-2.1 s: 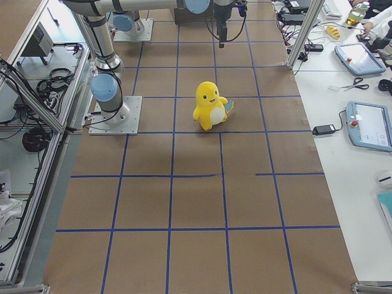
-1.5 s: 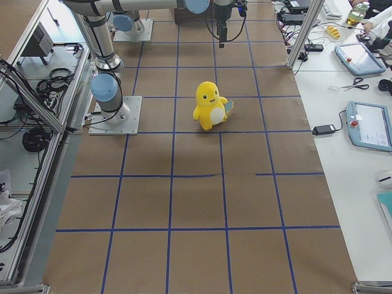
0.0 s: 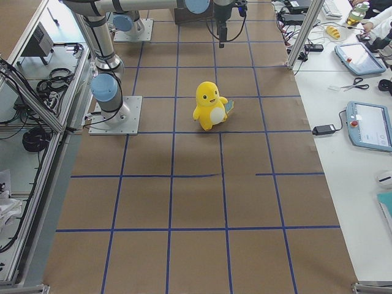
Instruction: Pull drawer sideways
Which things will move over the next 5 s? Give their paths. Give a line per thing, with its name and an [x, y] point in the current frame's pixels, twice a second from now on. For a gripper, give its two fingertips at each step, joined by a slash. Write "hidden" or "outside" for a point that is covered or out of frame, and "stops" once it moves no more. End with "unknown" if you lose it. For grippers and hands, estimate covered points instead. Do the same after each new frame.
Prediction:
robot's left gripper: outside outside/[201, 7] outside/[200, 10] outside/[201, 7] outside/[202, 6] outside/[200, 7] outside/[199, 5] outside/[199, 2] stops

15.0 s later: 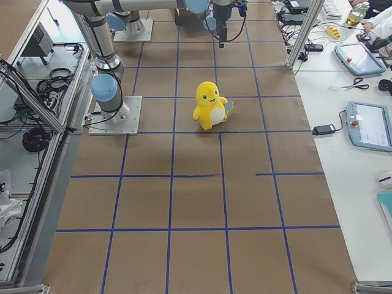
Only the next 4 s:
robot's left gripper: [204, 7]/[204, 10] [205, 7]/[204, 11] [206, 4]/[203, 15] outside/[205, 13] outside/[201, 4] outside outside outside outside

